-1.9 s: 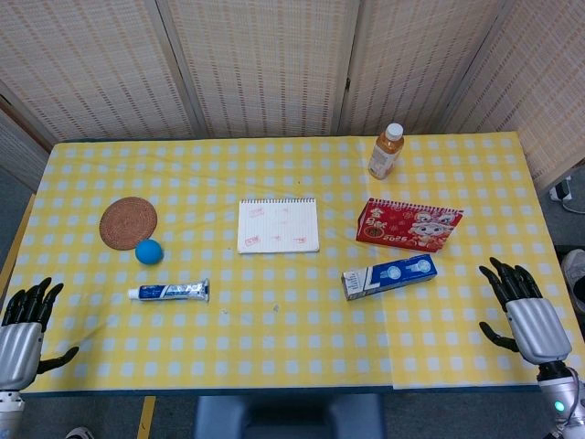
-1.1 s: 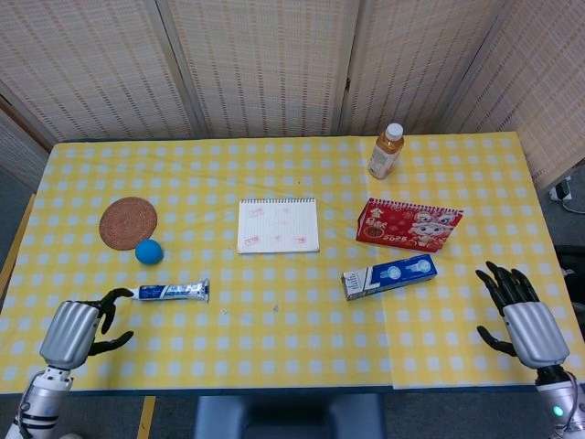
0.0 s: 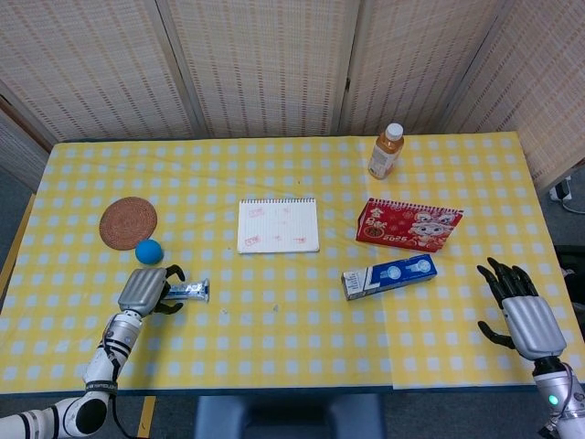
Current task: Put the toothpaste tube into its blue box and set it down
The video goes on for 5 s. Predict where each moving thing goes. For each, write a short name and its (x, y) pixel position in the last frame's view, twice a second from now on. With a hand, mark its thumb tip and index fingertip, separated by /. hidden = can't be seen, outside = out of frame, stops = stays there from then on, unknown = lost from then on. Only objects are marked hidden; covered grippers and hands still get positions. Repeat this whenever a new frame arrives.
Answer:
toothpaste tube: (170, 292) (170, 292) (170, 292) (171, 291) (178, 289) (197, 289) (212, 291) (206, 288) (198, 284) stops
left robot hand: (182, 305)/(184, 279) (184, 301)/(186, 277) (190, 301)/(191, 278) (192, 297)/(194, 279) (196, 295)/(198, 277) (201, 296)/(203, 275) (207, 302)/(205, 274) (200, 300)/(197, 271) (193, 295)/(189, 266) stops
right robot hand: (479, 322)/(478, 266) (480, 320)/(479, 264) (482, 320)/(481, 264) (482, 319)/(482, 264) (479, 322)/(478, 266) (472, 323)/(470, 268) (452, 315)/(441, 262) (412, 297)/(392, 254) (389, 293)/(372, 257) (384, 291)/(374, 261) (382, 290)/(374, 262)

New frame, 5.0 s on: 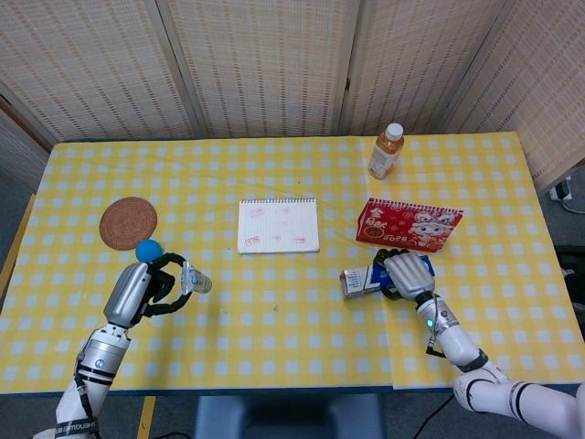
toothpaste tube: (196, 280) (196, 268) (205, 256) (231, 254) (240, 250) (246, 250) (245, 249) (246, 252) (270, 263) (294, 262) (333, 265)
blue toothpaste box: (387, 277) (368, 276) (342, 275) (303, 271) (278, 271) (268, 268) (267, 263) (267, 262) (271, 262) (295, 262) (346, 267)
left robot hand: (189, 293)/(186, 263) (188, 281)/(183, 249) (197, 270)/(192, 235) (224, 267)/(220, 230) (231, 262)/(226, 224) (237, 263)/(233, 225) (236, 261)/(231, 224) (234, 264)/(225, 217) (236, 273)/(217, 186) (201, 267)/(183, 184) (131, 274)/(121, 206)
right robot hand: (382, 290)/(374, 262) (368, 289)/(364, 259) (338, 289)/(335, 258) (298, 284)/(296, 252) (274, 285)/(273, 251) (265, 283)/(265, 246) (261, 280)/(264, 241) (262, 279)/(265, 240) (267, 278)/(270, 240) (291, 277)/(290, 240) (340, 281)/(337, 247)

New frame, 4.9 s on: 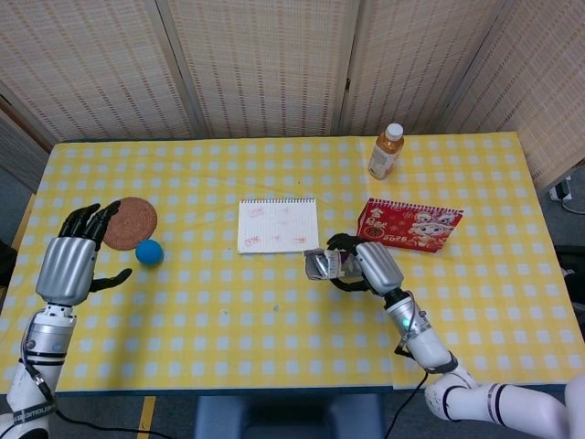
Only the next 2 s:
blue toothpaste box: (336, 264) (384, 276) (367, 283) stops
left robot hand: (131, 271)/(120, 202) (133, 286)/(127, 221) (134, 289)/(129, 224) (112, 308)/(109, 244) (76, 335)/(58, 273)
right robot hand: (331, 279)/(327, 243) (378, 290)/(375, 262) (375, 294)/(366, 241) (411, 296)/(405, 240) (472, 316)/(479, 261)

